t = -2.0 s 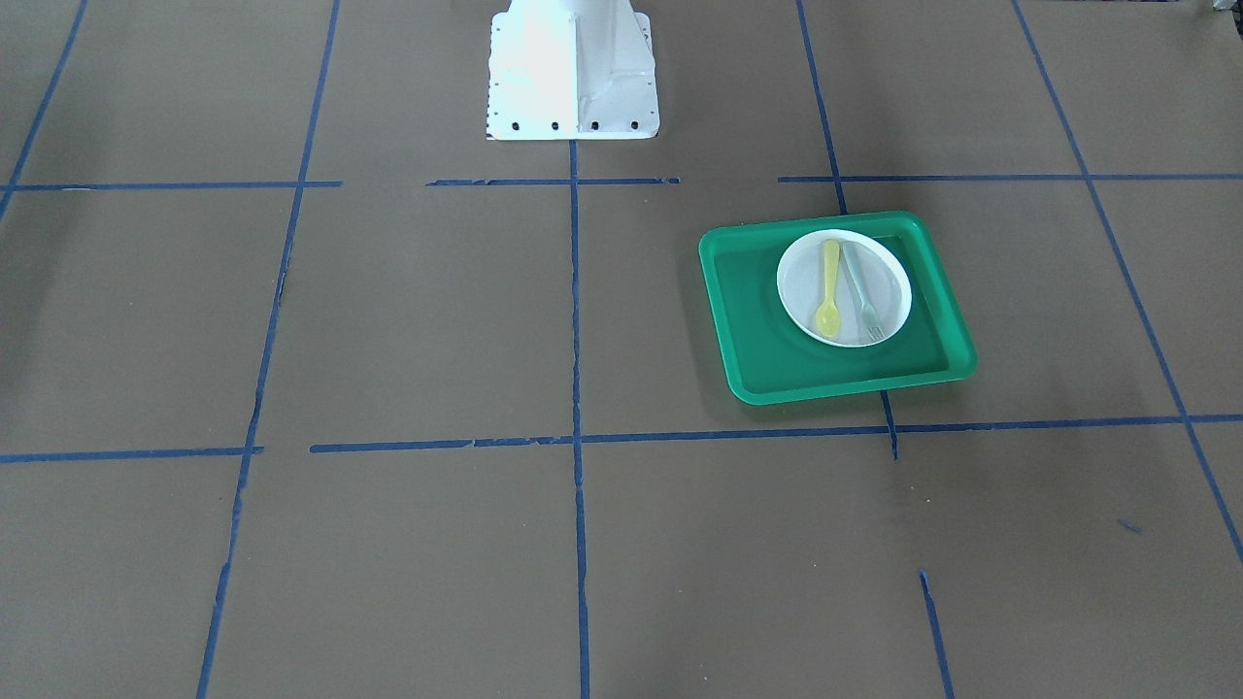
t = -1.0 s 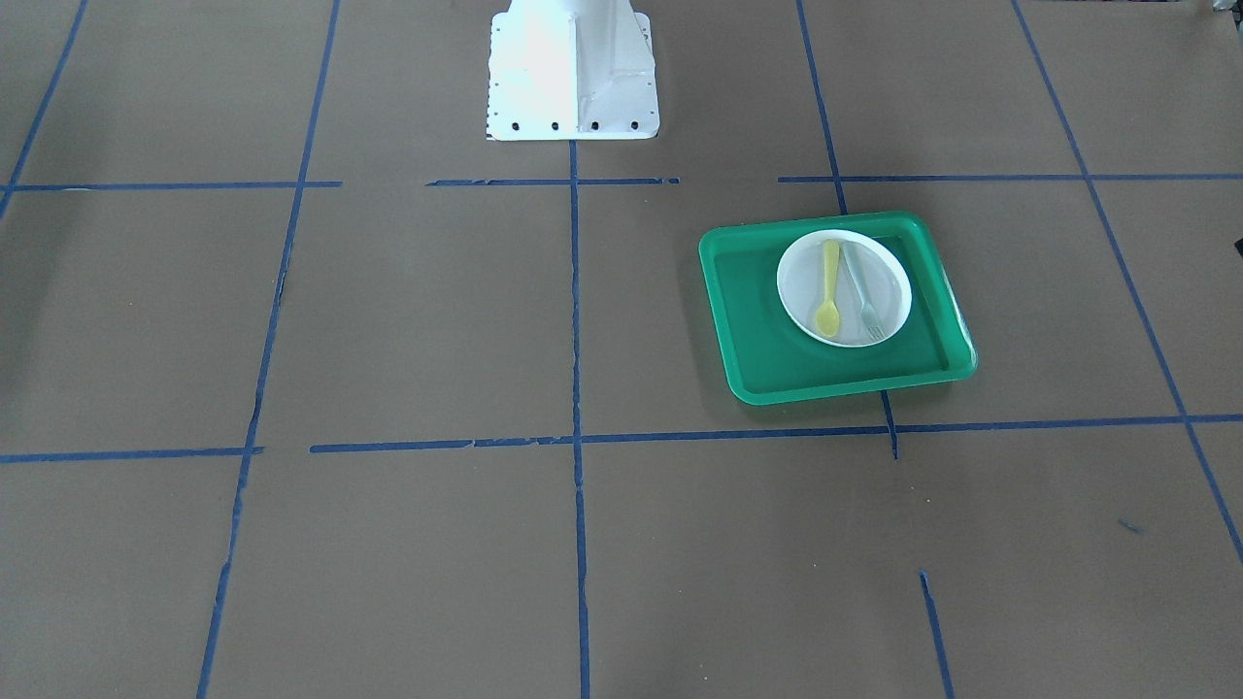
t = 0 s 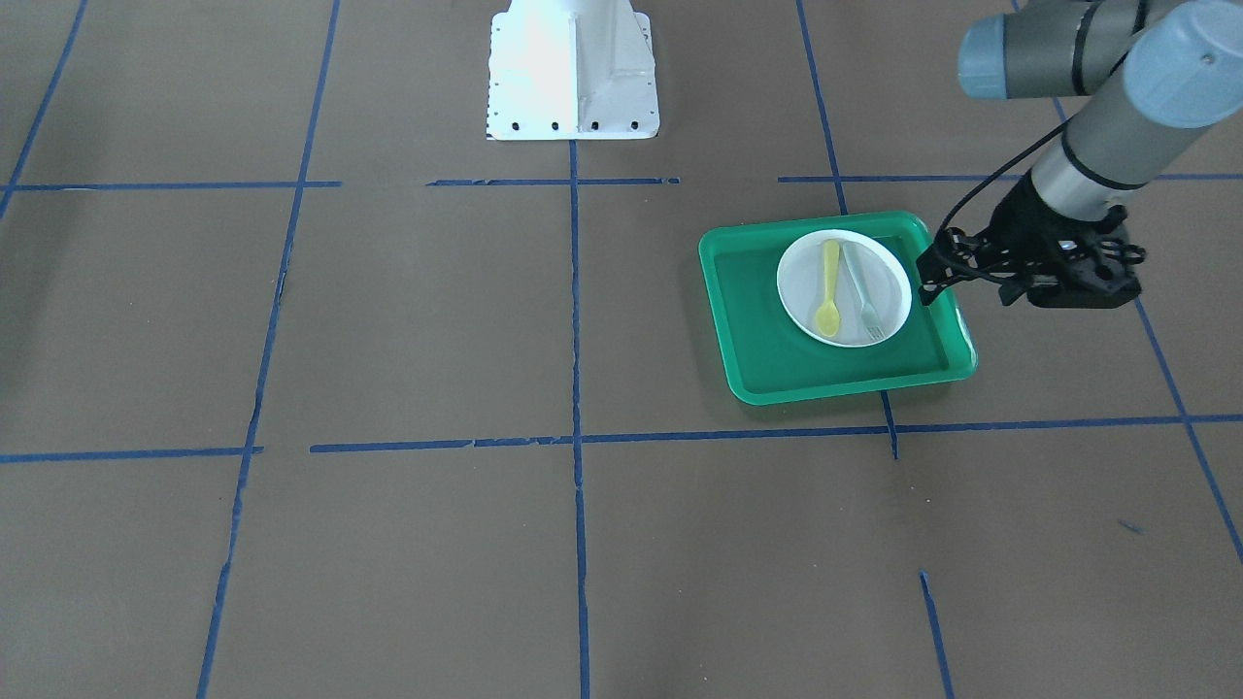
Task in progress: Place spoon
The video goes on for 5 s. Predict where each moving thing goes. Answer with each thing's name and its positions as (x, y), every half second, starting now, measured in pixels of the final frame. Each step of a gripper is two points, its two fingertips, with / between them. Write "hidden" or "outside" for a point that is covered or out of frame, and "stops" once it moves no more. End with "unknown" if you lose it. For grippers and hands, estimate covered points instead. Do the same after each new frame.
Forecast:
yellow plastic spoon: (829, 291) (829, 291) (829, 291) (829, 291) (829, 291) (829, 291) (829, 291) (833, 284) (832, 280) (804, 291) (777, 301)
robot's left gripper: (958, 312)/(881, 309) (869, 322)/(803, 320) (868, 322)/(814, 321) (861, 322)/(812, 320) (846, 316)/(803, 313) (838, 311)/(800, 309) (836, 311)/(803, 309) (825, 310)/(816, 309) (840, 292)/(830, 291) (826, 276)/(815, 276) (775, 313)/(764, 313)

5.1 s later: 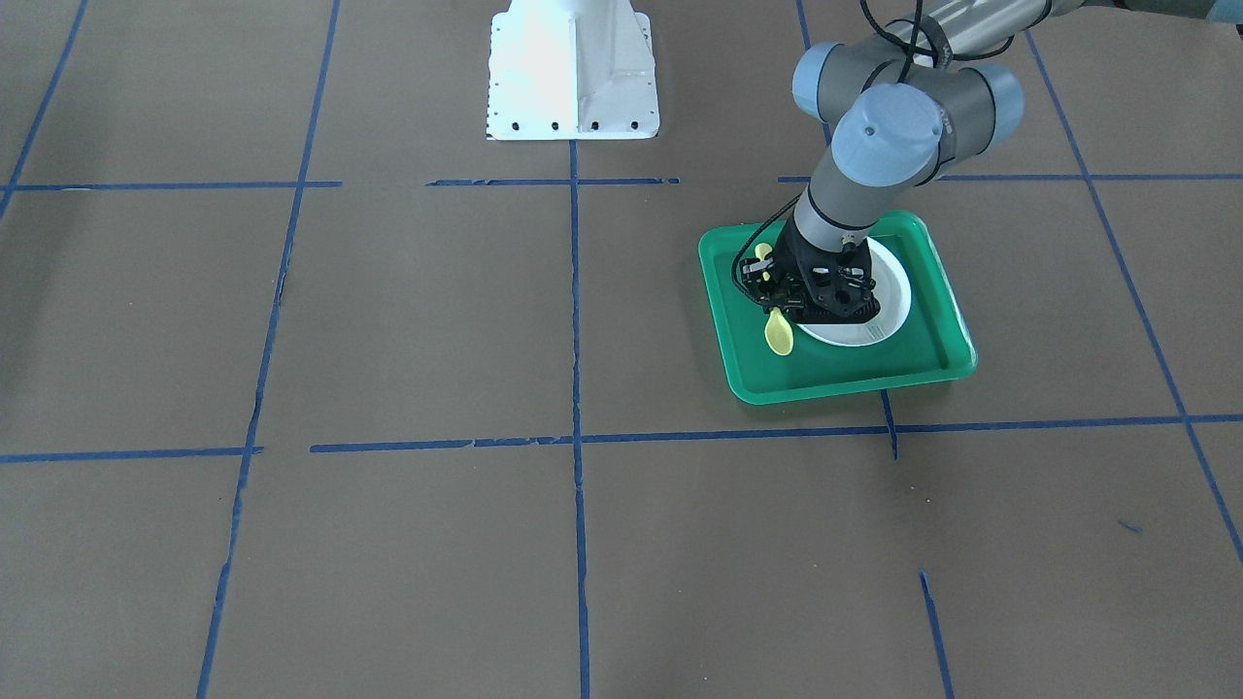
robot's left gripper: (772, 319)/(761, 319) (767, 338)/(757, 338) (765, 333)/(746, 333) (770, 321)/(737, 320) (848, 318)/(775, 311) (1098, 363)/(1002, 346) outside outside outside stops

